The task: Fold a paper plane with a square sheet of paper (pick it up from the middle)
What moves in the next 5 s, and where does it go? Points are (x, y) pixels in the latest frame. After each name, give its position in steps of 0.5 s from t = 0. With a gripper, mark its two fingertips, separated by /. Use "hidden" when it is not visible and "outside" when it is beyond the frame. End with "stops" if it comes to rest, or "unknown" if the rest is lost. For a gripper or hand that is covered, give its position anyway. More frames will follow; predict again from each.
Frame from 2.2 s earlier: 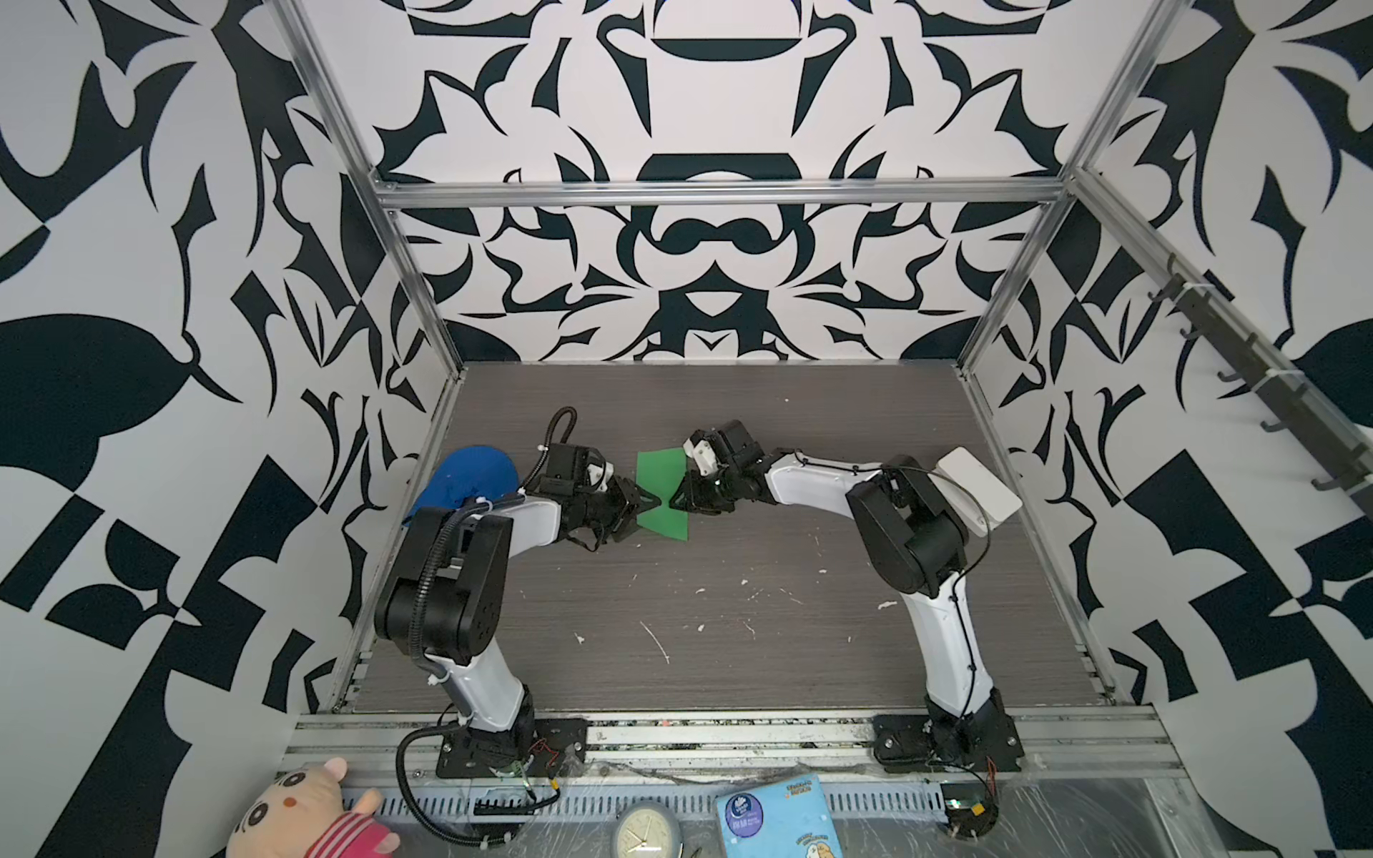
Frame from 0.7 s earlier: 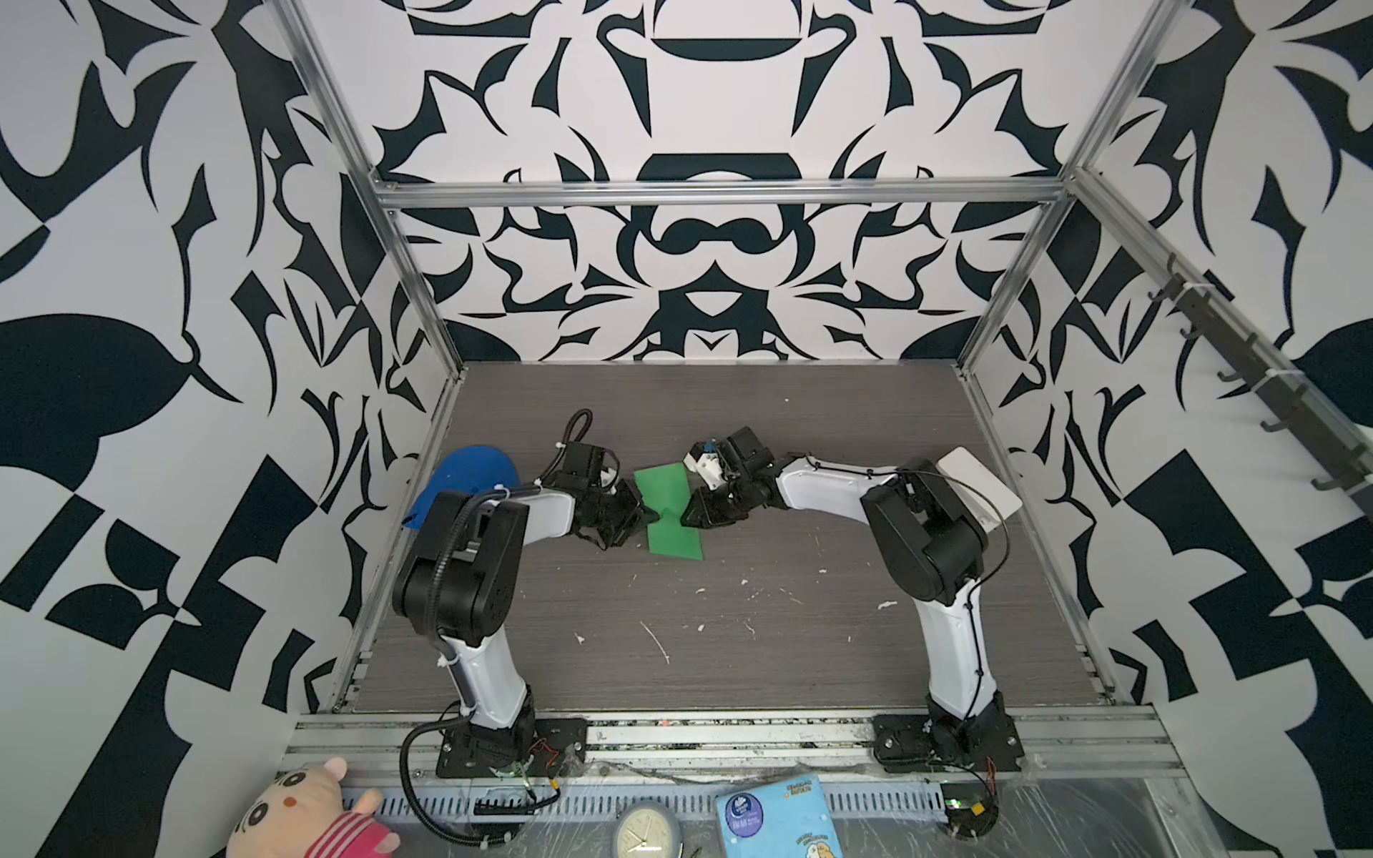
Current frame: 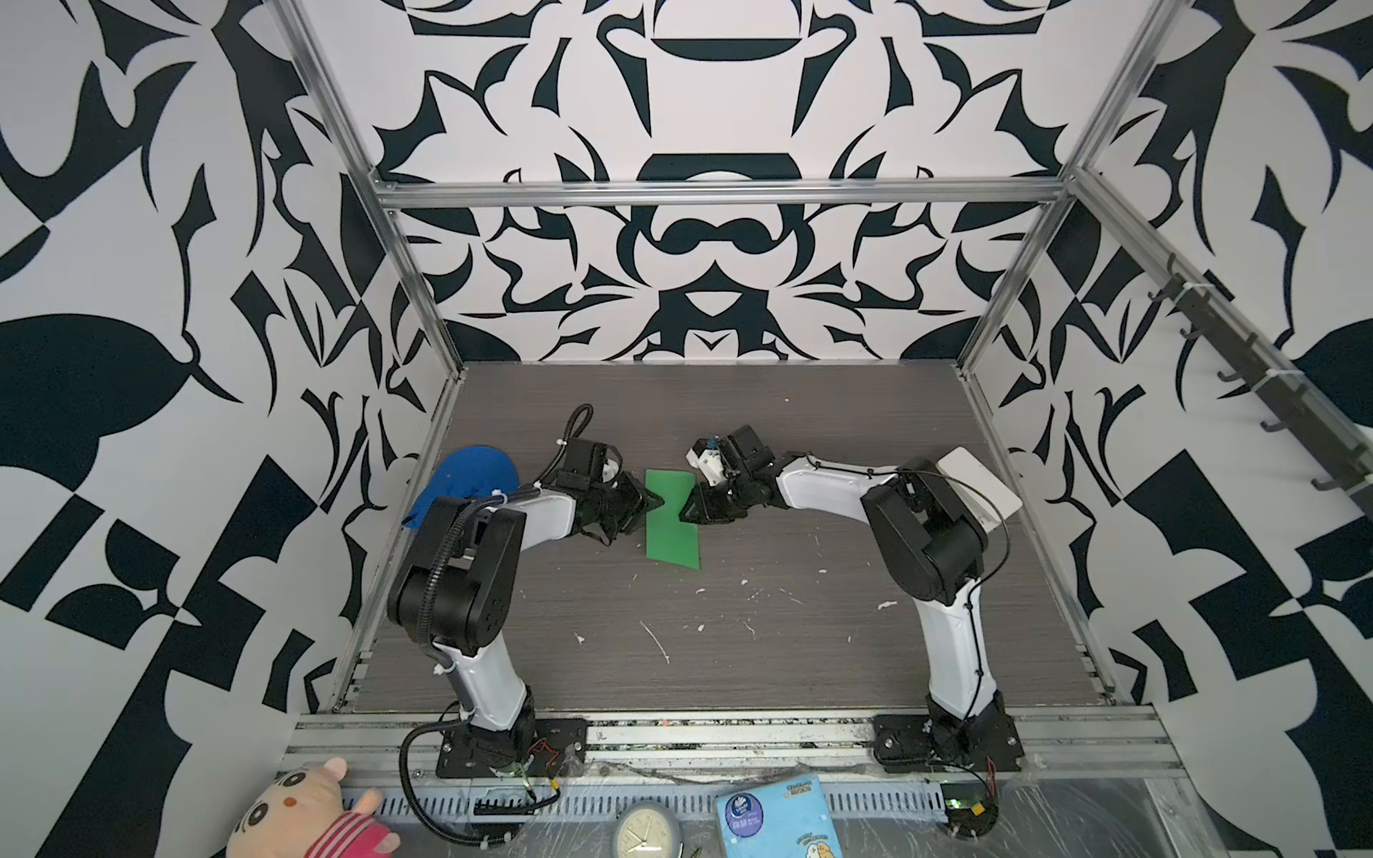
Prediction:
robot's left gripper: (653, 513)/(662, 501) (656, 504)/(661, 498) (654, 501)/(654, 501) (651, 501)/(651, 501) (650, 501)/(650, 501) (650, 502)/(650, 501) (618, 500)/(631, 479) (650, 480)/(655, 473) (657, 498)/(660, 495) stops
robot's right gripper: (681, 516)/(690, 516) (680, 514)/(689, 513) (693, 507)/(713, 500) (666, 570)/(683, 540) (660, 554)/(673, 531) (660, 539)/(663, 534) (662, 545)/(662, 545) (665, 548)/(665, 548) (670, 536)/(670, 536) (670, 529)/(670, 529) (677, 525)/(677, 525)

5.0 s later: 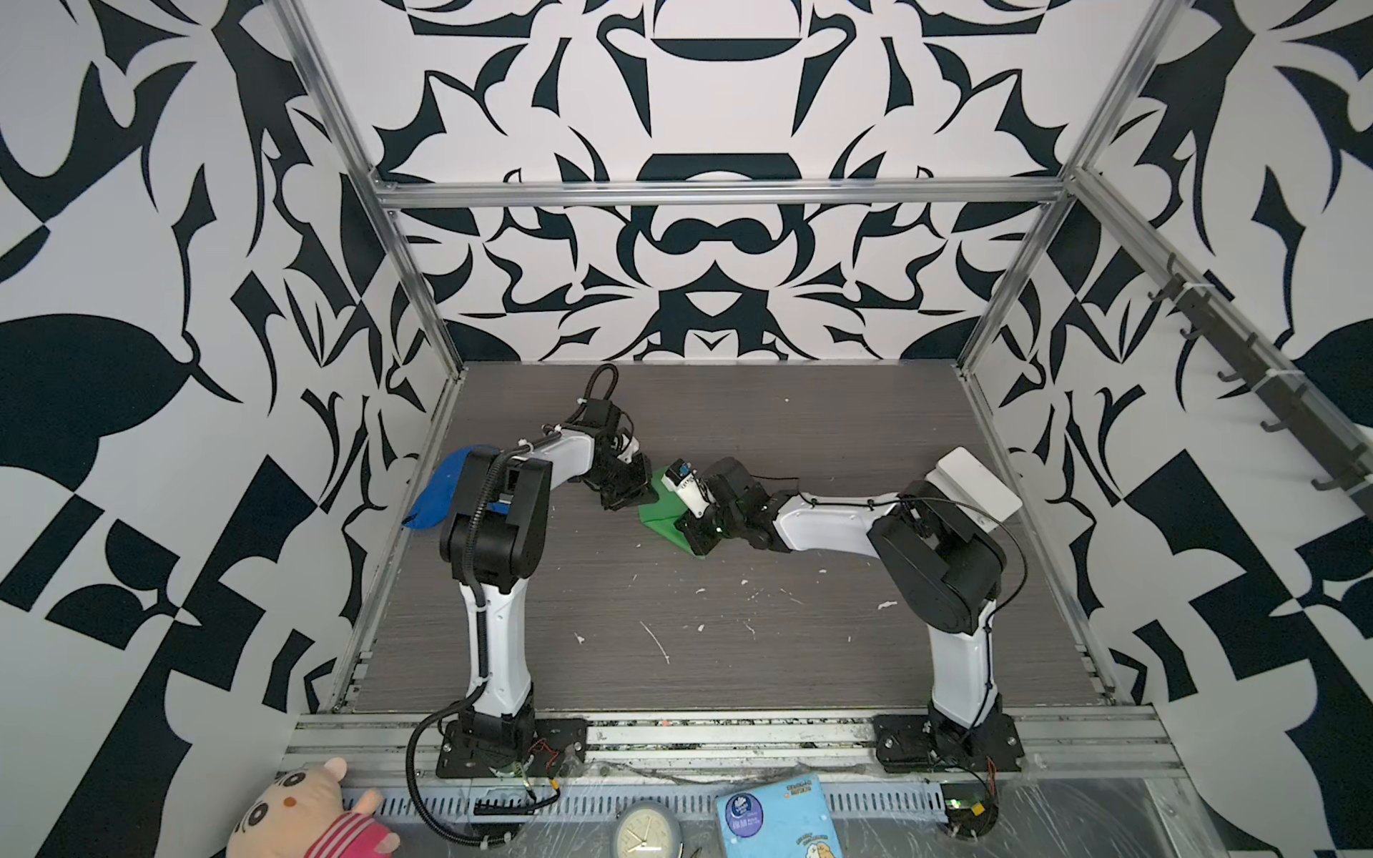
robot's left gripper: (657, 500)/(658, 500) (657, 500)/(658, 500) (657, 500)/(658, 500) (657, 500)/(658, 500) (658, 500)/(658, 500) (658, 500)/(658, 500) (658, 500)/(658, 500) (658, 500)/(658, 500) (657, 500)/(659, 499) (617, 493)/(624, 487) (669, 519)/(670, 518)

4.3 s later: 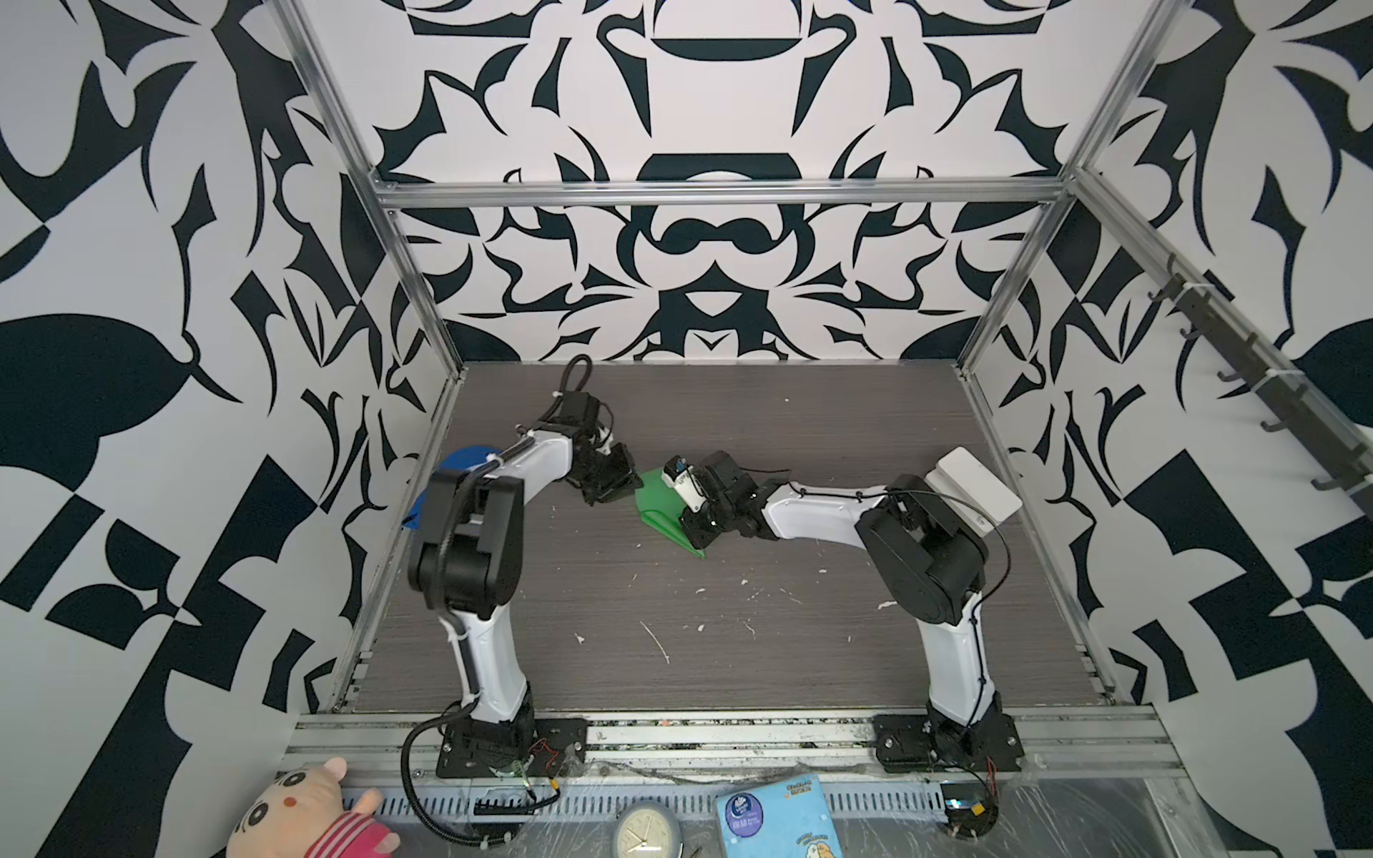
robot's left gripper: (633, 491)/(642, 485) (662, 523)/(665, 521) (671, 520)/(672, 520) (671, 525)/(671, 525) (671, 528)/(672, 527) (670, 527)/(673, 525) (664, 527)/(667, 525) stops
robot's right gripper: (682, 522)/(682, 522) (682, 521)/(682, 521) (682, 521)/(682, 521) (682, 521)/(682, 521) (682, 522)/(682, 522) (682, 522)/(682, 522) (682, 521)/(682, 521) (682, 522)/(682, 522) (687, 500)/(695, 497) (678, 543)/(678, 543) (675, 535)/(675, 535)

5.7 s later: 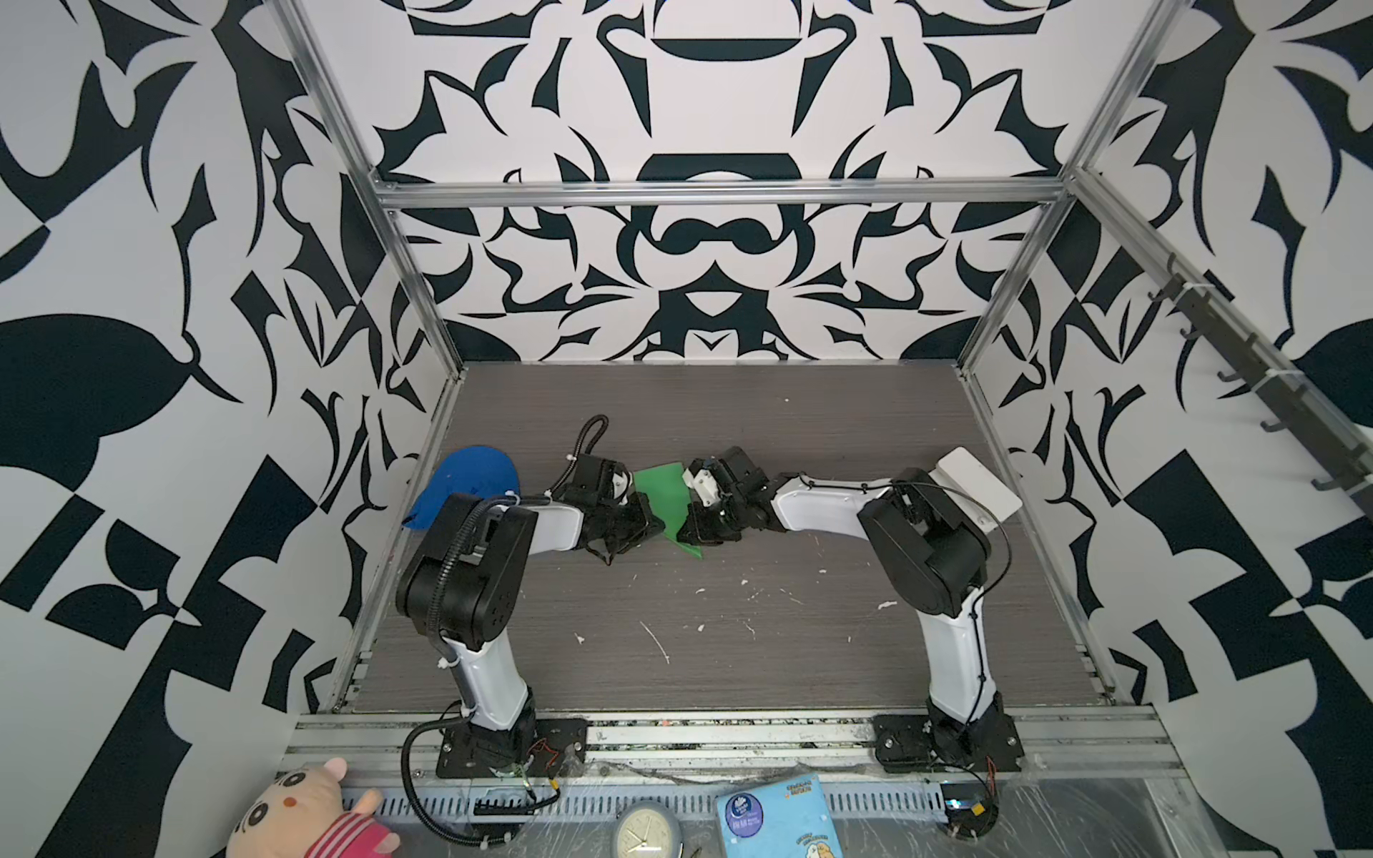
robot's left gripper: (661, 527)/(661, 527) (661, 527)/(661, 527) (662, 526)/(662, 526) (662, 526)/(662, 526) (662, 526)/(662, 526) (662, 526)/(662, 526) (662, 526)/(662, 526) (662, 525)/(662, 525) (662, 524)/(662, 524) (676, 519)/(678, 518) (685, 540)/(686, 540)
robot's right gripper: (678, 539)/(678, 539) (689, 543)/(689, 543) (677, 542)/(677, 542) (683, 546)/(683, 546) (706, 561)/(706, 561) (686, 542)/(686, 542) (696, 556)/(696, 556) stops

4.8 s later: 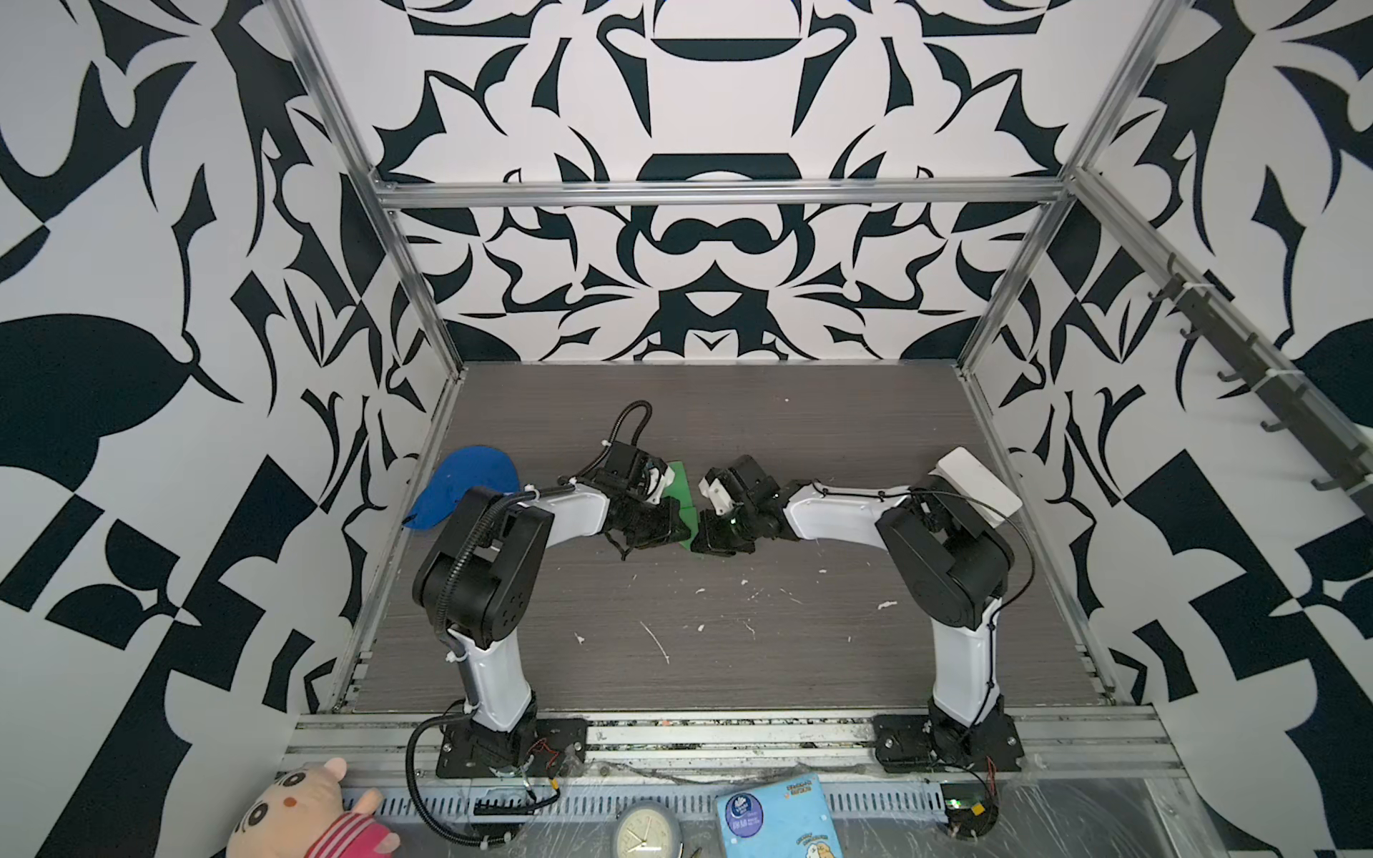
robot's left gripper: (688, 535)/(689, 535) (683, 538)/(683, 538) (657, 525)/(660, 524) (639, 516)/(642, 515) (656, 512)/(660, 510) (661, 526)/(665, 525) (619, 506)/(630, 500) (620, 523)/(643, 497) (653, 509)/(666, 497) (667, 497)/(667, 496) (683, 494)/(683, 494)
robot's right gripper: (693, 549)/(693, 549) (695, 549)/(695, 549) (696, 549)/(696, 549) (696, 549)/(696, 549) (696, 548)/(696, 548) (696, 549)/(696, 549) (693, 547)/(693, 547) (682, 498)/(688, 498) (696, 504)/(707, 505) (714, 505)/(744, 502) (730, 518)/(758, 498)

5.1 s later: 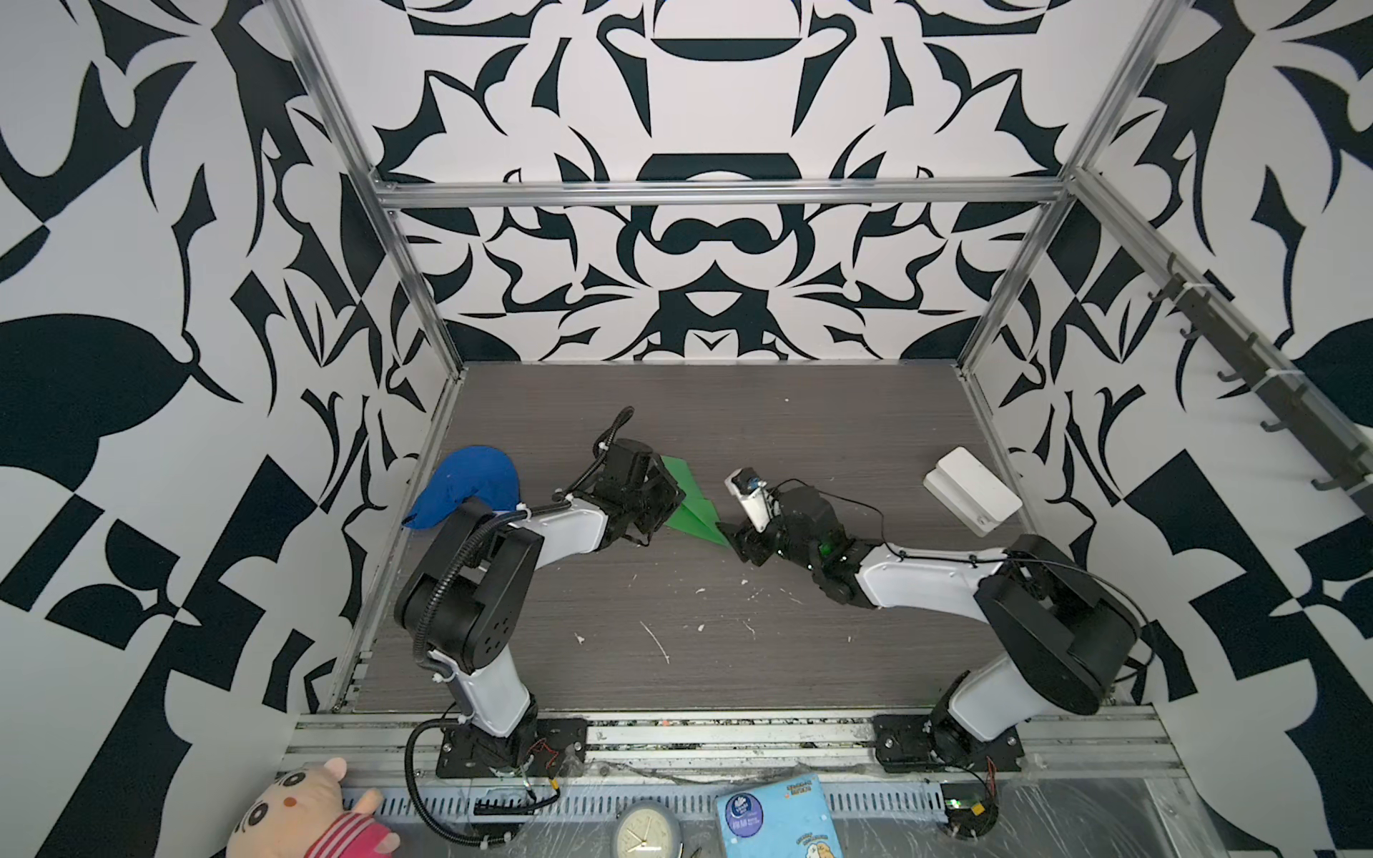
green paper sheet: (684, 502) (678, 502) (674, 511) (676, 515) (678, 521) (678, 525) (678, 530) (678, 532) stops
robot's left gripper: (682, 494)/(682, 494) (677, 506)/(677, 506) (676, 513)/(676, 513) (679, 517)/(679, 517) (663, 512)/(670, 500) (662, 521)/(672, 506) (662, 521)/(668, 511) (667, 521)/(668, 519) (667, 523)/(667, 523) (663, 527)/(666, 521) (617, 505)/(630, 480)
robot's right gripper: (717, 525)/(742, 500) (694, 548)/(712, 520) (693, 534)/(707, 513) (684, 534)/(694, 517) (687, 533)/(688, 530) (688, 538)/(689, 535) (691, 546)/(693, 543) (689, 546)/(693, 539) (694, 552)/(701, 540) (695, 545)/(695, 545) (687, 550)/(687, 550)

